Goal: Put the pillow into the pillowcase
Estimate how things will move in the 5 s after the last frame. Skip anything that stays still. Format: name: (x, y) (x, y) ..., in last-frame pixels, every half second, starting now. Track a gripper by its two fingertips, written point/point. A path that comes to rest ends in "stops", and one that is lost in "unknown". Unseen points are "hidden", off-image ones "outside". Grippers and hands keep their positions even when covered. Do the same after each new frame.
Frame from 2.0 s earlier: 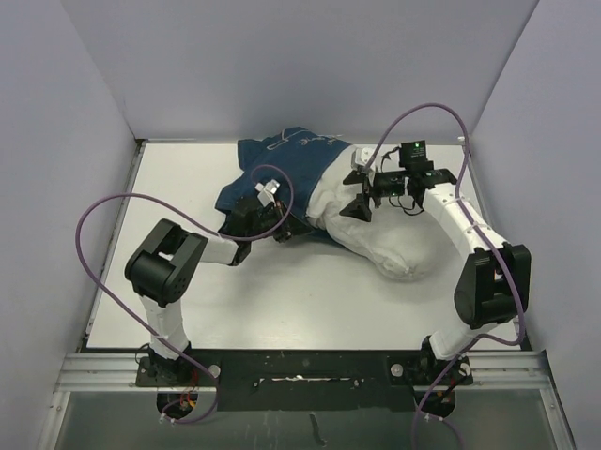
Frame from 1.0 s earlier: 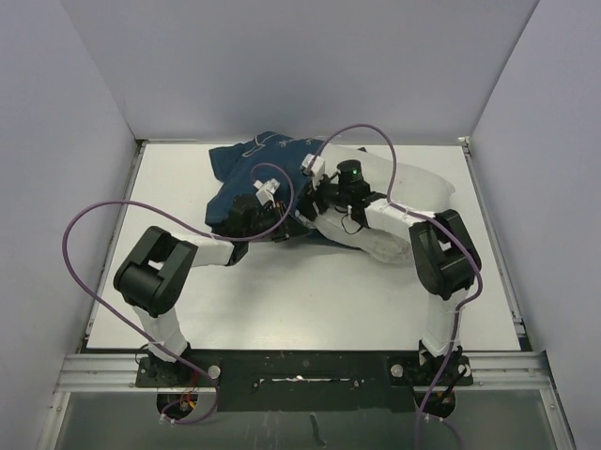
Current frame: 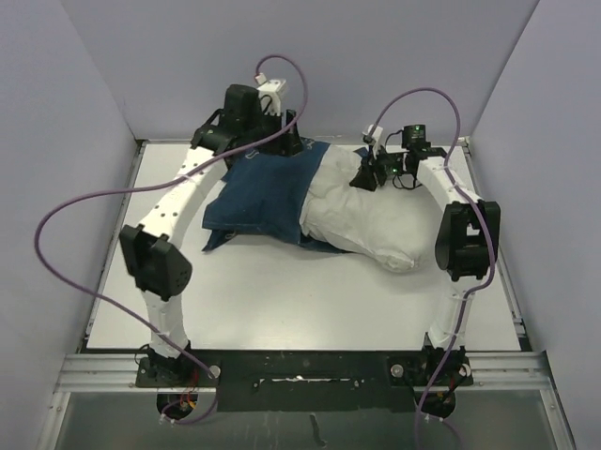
white pillow: (353, 204) (349, 216) (349, 217) (349, 217) (349, 217) (369, 198) (373, 213) (375, 228) (372, 190) (368, 149) (358, 181)
dark blue pillowcase: (267, 195) (263, 201) (262, 201) (262, 201) (265, 200) (288, 179) (284, 186) (279, 194) (276, 158) (273, 119) (283, 164)
robot's left gripper: (285, 145)/(303, 149) (300, 159)/(317, 167) (295, 159)/(310, 168) (299, 166)/(304, 169) (314, 169)/(315, 170) (338, 146)/(339, 146) (334, 218)/(334, 218) (335, 222)/(335, 222) (341, 203)/(341, 203) (365, 134)/(365, 135) (326, 222)/(326, 222)
robot's right gripper: (350, 184)/(354, 175) (342, 190)/(343, 188) (341, 191)/(342, 189) (340, 192)/(341, 190) (340, 190)/(341, 188) (343, 156)/(345, 153) (349, 218)/(350, 213) (376, 184)/(382, 150) (358, 204)/(358, 203) (364, 126)/(366, 123) (336, 211)/(337, 208)

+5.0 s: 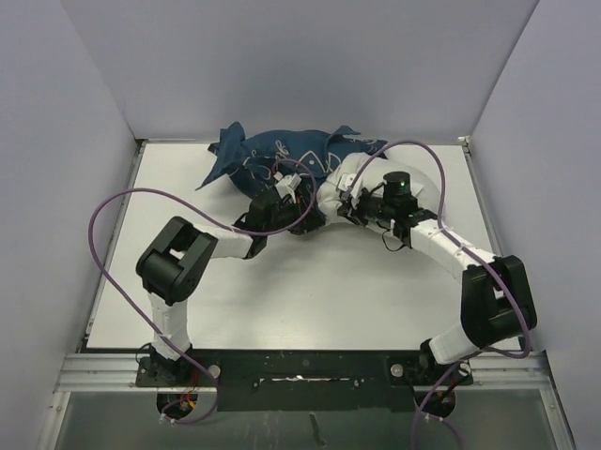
white pillow: (357, 184) (336, 174) (324, 183) (324, 183) (324, 183) (330, 181) (349, 187) (357, 195) (355, 182) (353, 168) (357, 197)
dark blue pillowcase: (284, 167) (247, 173) (246, 185) (242, 186) (240, 187) (248, 186) (246, 166) (267, 200) (262, 184) (256, 165) (268, 193)
robot's left gripper: (324, 222)/(325, 223) (322, 207)/(326, 209) (292, 164)/(304, 164) (290, 136)/(307, 138) (282, 160)/(297, 164) (332, 154)/(333, 154) (354, 149)/(355, 149) (328, 192)/(329, 191) (328, 189)/(328, 189) (362, 117)/(363, 117) (353, 157)/(354, 157)
robot's right gripper: (335, 211)/(336, 207) (332, 182)/(334, 178) (323, 196)/(324, 193) (320, 197)/(322, 194) (320, 197)/(322, 194) (323, 190)/(325, 186) (337, 166)/(339, 163) (346, 194)/(351, 165) (356, 203)/(355, 192) (358, 116)/(360, 114) (345, 148)/(348, 147)

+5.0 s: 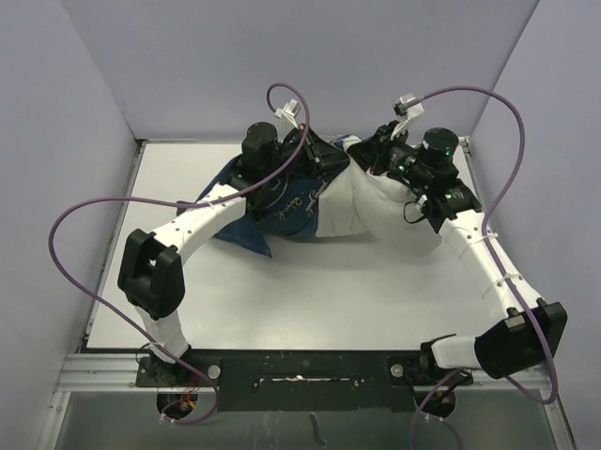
white pillow: (357, 199) (344, 206) (358, 197) (362, 195) (355, 202) (346, 226) (353, 228) (355, 222) (369, 211) (375, 207) (382, 197)
dark blue pillowcase: (269, 195) (282, 150) (291, 137) (296, 124) (284, 122) (269, 164) (281, 187) (282, 179) (286, 160) (290, 160) (296, 160)
robot's left gripper: (353, 157)/(354, 157) (349, 155)/(349, 154) (372, 152)/(373, 151) (391, 148)/(392, 148) (408, 139)/(409, 139) (374, 157)/(374, 157) (374, 182)/(374, 182) (372, 190)/(373, 189) (382, 143)/(394, 134) (361, 141)/(384, 143) (329, 135)/(351, 136)
robot's right gripper: (345, 148)/(348, 147) (345, 186)/(348, 186) (377, 151)/(380, 151) (369, 153)/(371, 153) (362, 138)/(363, 139) (352, 152)/(353, 153) (341, 179)/(343, 179) (348, 188)/(352, 190) (410, 144)/(432, 146) (409, 152)/(422, 131) (366, 163)/(376, 132)

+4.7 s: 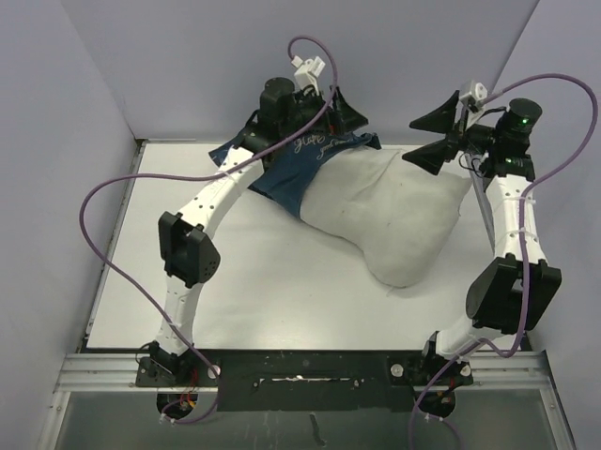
white pillow: (376, 206) (388, 189) (391, 183) (383, 182) (370, 184) (355, 189) (342, 196) (341, 206) (340, 215) (326, 195) (328, 169)
dark blue pillowcase: (291, 164) (300, 157) (298, 154) (293, 150) (287, 144) (283, 141) (279, 142) (271, 150) (263, 159) (228, 197) (231, 162)
robot's left gripper: (345, 120)/(367, 121) (293, 190)/(312, 184) (299, 217)/(318, 209) (317, 211)/(335, 206) (315, 216)/(322, 215) (296, 196)/(313, 199) (268, 195)/(292, 196) (281, 189)/(298, 192) (303, 188)/(303, 188) (299, 192)/(300, 191) (318, 106)/(318, 106)
robot's right gripper: (402, 155)/(409, 124) (343, 202)/(350, 169) (356, 204)/(363, 180) (358, 177)/(359, 175) (339, 170)/(341, 169) (336, 155)/(338, 154) (326, 160)/(327, 159) (327, 159)/(328, 159) (307, 174)/(309, 172) (278, 189)/(280, 187) (275, 124)/(276, 124)

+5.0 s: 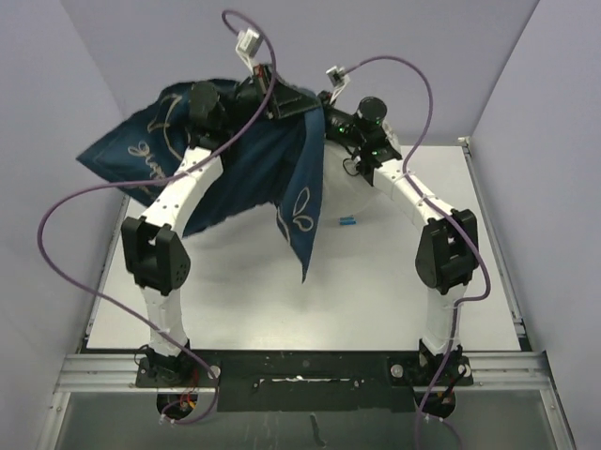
white pillow: (329, 167) (355, 209) (356, 213) (349, 204) (347, 199) (342, 186) (355, 206) (338, 237) (320, 234) (329, 212) (331, 209)
dark blue pillowcase: (231, 159) (273, 194) (281, 207) (274, 206) (271, 201) (274, 182) (283, 165) (279, 178) (281, 162) (317, 126) (329, 118)
robot's left gripper: (321, 101)/(321, 101) (368, 174)/(368, 174) (352, 217)/(352, 217) (329, 229)/(329, 229) (328, 224)/(329, 223) (348, 162)/(348, 162) (381, 156)/(380, 155) (351, 196)/(352, 196) (334, 197)/(335, 196) (348, 174)/(348, 174) (337, 172)/(337, 172)
robot's right gripper: (277, 121)/(278, 120) (337, 171)/(339, 170) (311, 193)/(314, 192) (328, 204)/(339, 176) (351, 224)/(350, 188) (317, 169)/(318, 167) (352, 155)/(354, 153) (322, 212)/(324, 210) (310, 205)/(312, 203) (320, 182)/(322, 180) (327, 167)/(329, 165)

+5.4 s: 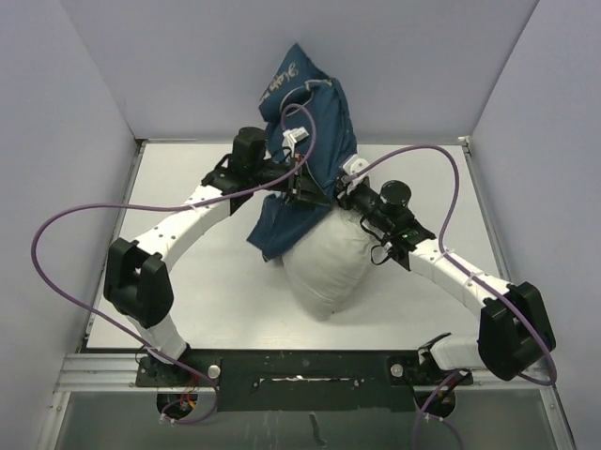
white pillow: (325, 234) (329, 223) (328, 225) (325, 238) (324, 239) (322, 239) (320, 235) (328, 234) (348, 212) (357, 225) (357, 226)
dark blue pillowcase: (306, 150) (263, 193) (244, 207) (235, 214) (230, 219) (228, 219) (227, 218) (252, 225) (251, 253) (257, 234) (255, 233)
robot's left gripper: (332, 205)/(333, 204) (314, 223)/(315, 223) (288, 266)/(296, 259) (255, 277)/(271, 269) (271, 206)/(290, 210) (269, 202)/(277, 204) (271, 210)/(272, 210) (308, 198)/(309, 199) (309, 220)/(316, 219) (266, 233)/(283, 234) (254, 254)/(256, 254)
robot's right gripper: (327, 179)/(330, 176) (309, 192)/(310, 189) (309, 248)/(308, 215) (317, 236)/(315, 201) (310, 226)/(315, 197) (311, 224)/(317, 197) (310, 214)/(311, 211) (312, 198)/(312, 196) (337, 207)/(338, 205) (354, 209)/(355, 207) (352, 211)/(353, 209)

